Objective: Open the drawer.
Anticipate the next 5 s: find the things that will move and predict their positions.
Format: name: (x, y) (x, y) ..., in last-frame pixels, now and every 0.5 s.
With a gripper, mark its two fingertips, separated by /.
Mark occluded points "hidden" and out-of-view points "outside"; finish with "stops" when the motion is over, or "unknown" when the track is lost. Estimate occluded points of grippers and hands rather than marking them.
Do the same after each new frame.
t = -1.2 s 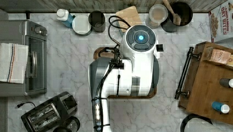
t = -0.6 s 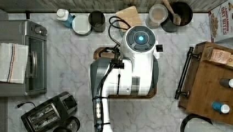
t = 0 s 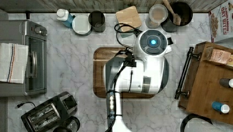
gripper: (149, 60)/(132, 53) (171, 61)/(156, 53) (190, 70)/(176, 60) (195, 73)/(181, 64) (193, 68)/(178, 61) (194, 65)/(179, 59) (195, 69)/(181, 62) (189, 73)/(175, 66) (186, 74)/(173, 68) (186, 73)/(172, 68) (183, 72)/(170, 65)

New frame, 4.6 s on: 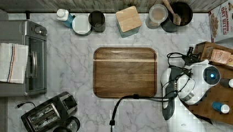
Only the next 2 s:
wooden drawer with black handle: (203, 79) (199, 78) (183, 73) (178, 71) (175, 70)
gripper: (186, 73)/(172, 68) (180, 71)/(167, 64) (159, 63)/(146, 56) (150, 60)/(137, 54) (150, 61)/(137, 54)

